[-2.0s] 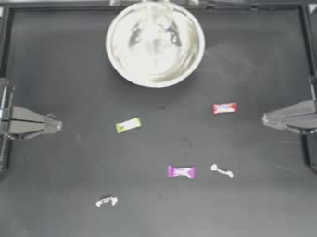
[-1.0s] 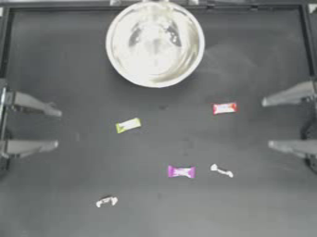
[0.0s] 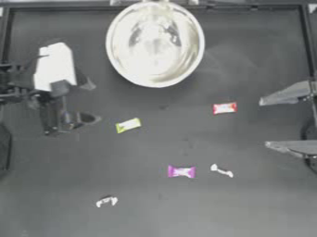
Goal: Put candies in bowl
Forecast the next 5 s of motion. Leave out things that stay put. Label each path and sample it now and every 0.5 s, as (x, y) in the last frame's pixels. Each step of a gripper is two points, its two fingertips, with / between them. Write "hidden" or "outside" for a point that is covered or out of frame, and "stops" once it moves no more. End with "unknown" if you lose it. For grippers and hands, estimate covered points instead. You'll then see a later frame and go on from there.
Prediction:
green and white wrapped candy: (128, 125) (128, 125) (128, 125) (128, 125) (128, 126) (127, 126) (129, 124) (146, 108) (148, 57) (154, 35) (153, 36)
left gripper: (96, 88)/(101, 118) (114, 93)/(118, 122) (127, 102)/(130, 129) (130, 108)/(133, 132) (130, 113)/(132, 131) (129, 118)/(131, 131) (132, 119)/(132, 128) (149, 105)/(149, 111) (151, 53)/(152, 60) (155, 31)/(157, 39) (153, 27)/(156, 40)

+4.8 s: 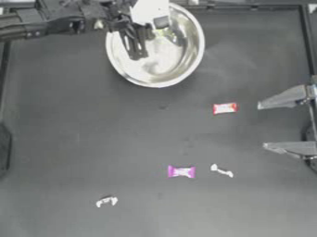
green and white wrapped candy: (153, 34) (153, 40) (153, 46) stops
left gripper: (153, 29)/(155, 37) (153, 25)/(157, 43) (147, 28)/(154, 56) (114, 69)/(120, 98) (85, 93)/(86, 121) (74, 100)/(75, 128) (72, 101)/(73, 129) (73, 102)/(73, 130) (73, 103)/(74, 130) stops
right gripper: (258, 105)/(264, 145) (259, 106)/(264, 145) (260, 106)/(265, 145) (261, 105)/(267, 143) (261, 102)/(265, 140) (263, 81)/(261, 115) (257, 66)/(250, 95) (238, 82)/(235, 109) (232, 89)/(230, 110) (227, 96)/(225, 110) (221, 102)/(220, 110)

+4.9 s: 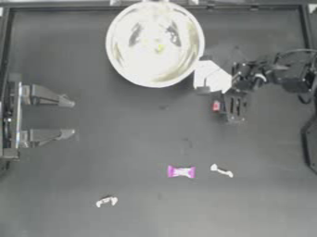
red and white wrapped candy: (224, 107) (215, 104) (197, 70) (174, 39) (157, 30) (151, 40) (149, 53) (148, 56) stops
left gripper: (75, 104)/(75, 132) (75, 105)/(75, 132) (75, 106)/(75, 132) (75, 106)/(75, 132) (74, 107)/(74, 133) (74, 107)/(74, 133) (73, 107)/(73, 133) (72, 108)/(72, 135) (71, 110)/(71, 136) (76, 128)/(74, 154) (86, 153)/(84, 179)
right gripper: (222, 102)/(221, 110) (212, 99)/(211, 106) (194, 65)/(193, 71) (168, 34)/(166, 40) (154, 25)/(152, 32) (158, 33)/(155, 47) (166, 44)/(162, 69) (195, 73)/(193, 102) (240, 88)/(240, 119) (252, 90)/(253, 121) (253, 90)/(253, 121)

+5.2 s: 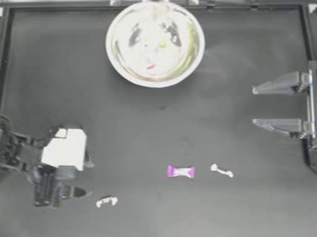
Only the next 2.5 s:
left gripper: (93, 166)/(91, 193) (102, 178)/(100, 206) (106, 186)/(104, 212) (107, 189)/(106, 214) (107, 193)/(107, 210) (107, 197)/(107, 205)

